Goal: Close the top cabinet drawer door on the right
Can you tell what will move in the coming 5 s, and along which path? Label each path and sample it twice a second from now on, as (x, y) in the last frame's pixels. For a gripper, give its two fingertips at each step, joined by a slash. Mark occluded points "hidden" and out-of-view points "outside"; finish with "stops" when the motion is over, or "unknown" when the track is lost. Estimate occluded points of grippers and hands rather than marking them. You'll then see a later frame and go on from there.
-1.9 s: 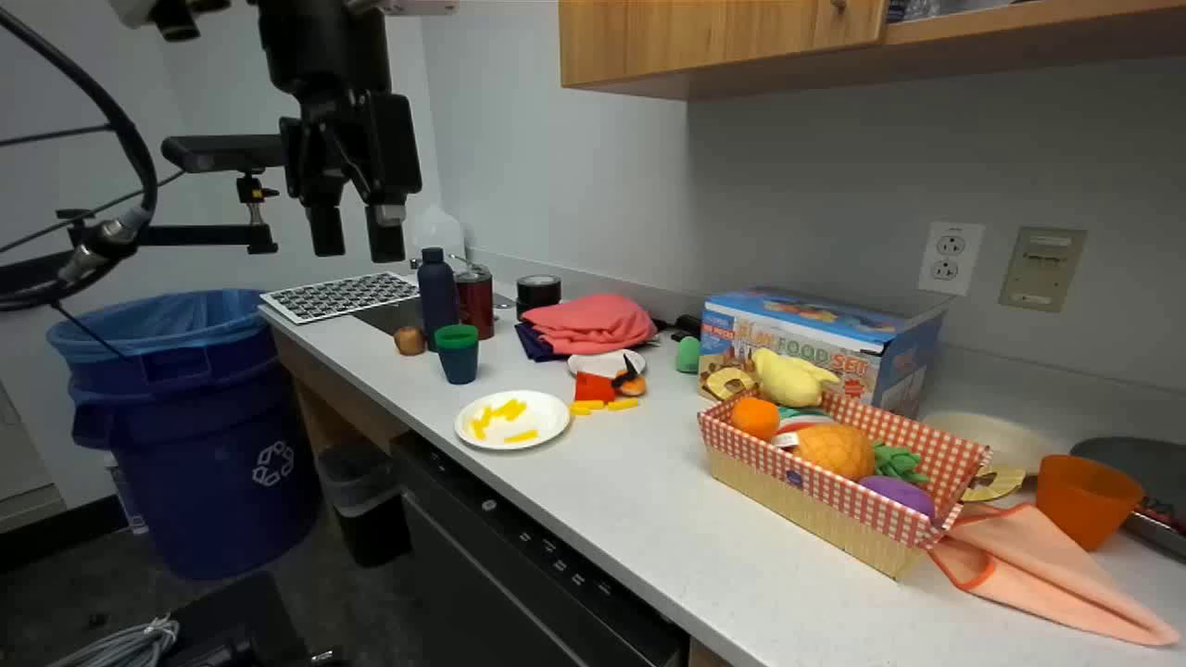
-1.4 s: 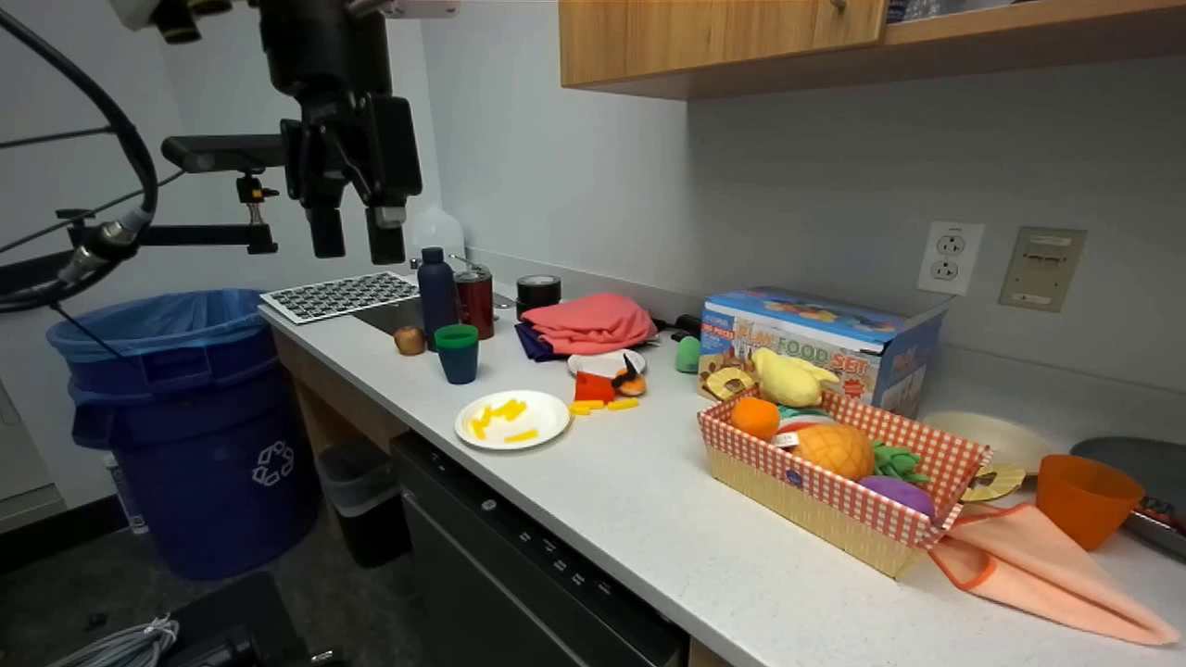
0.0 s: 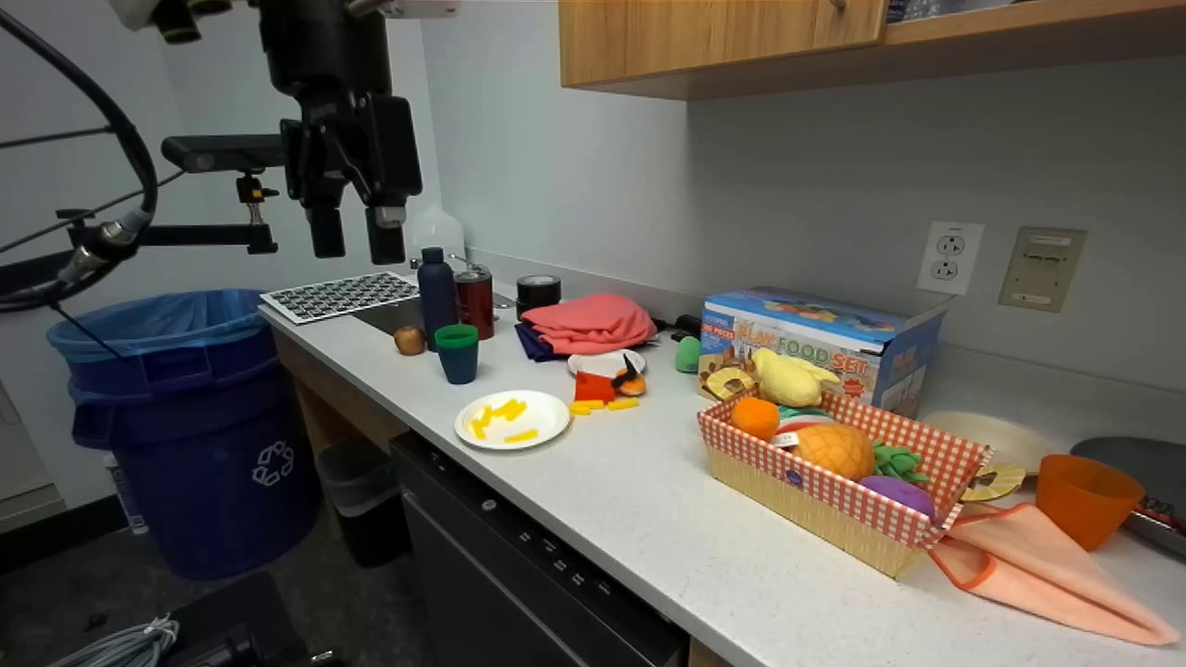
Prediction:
gripper: (330, 256)/(387, 259) (332, 252)/(388, 255) (360, 190)/(401, 190) (372, 149)/(388, 145) (398, 129)/(404, 125) outside outside outside outside outside outside

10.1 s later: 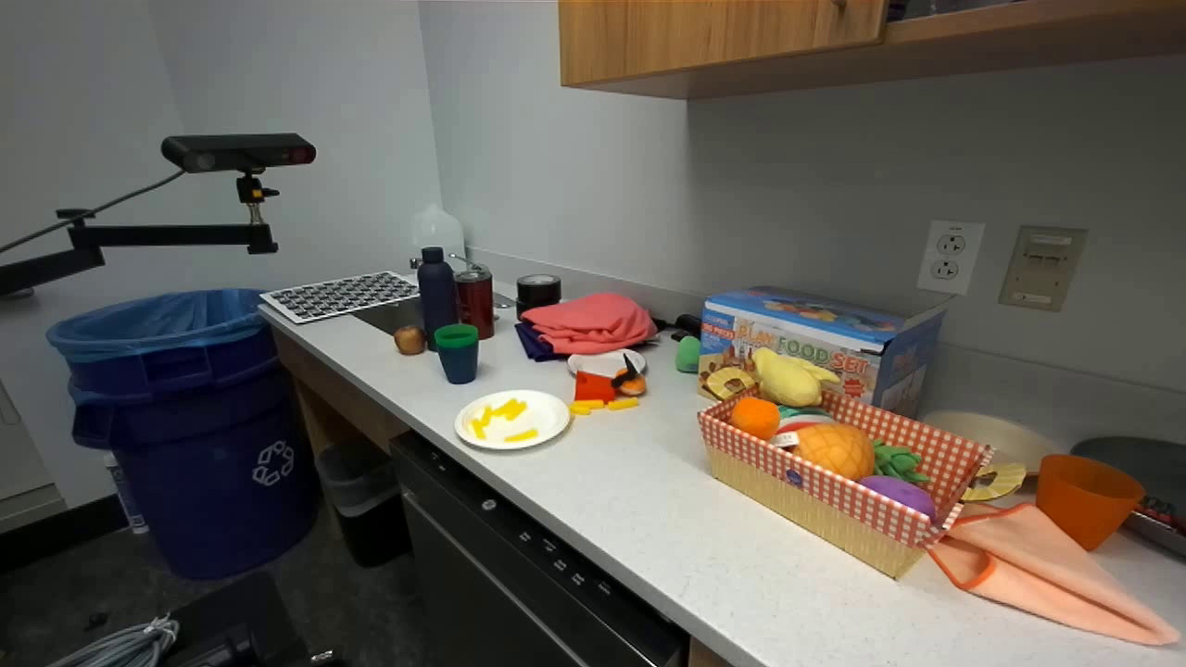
wooden cabinet door: hidden hidden hidden hidden hidden hidden hidden hidden hidden (921, 6) (969, 11)

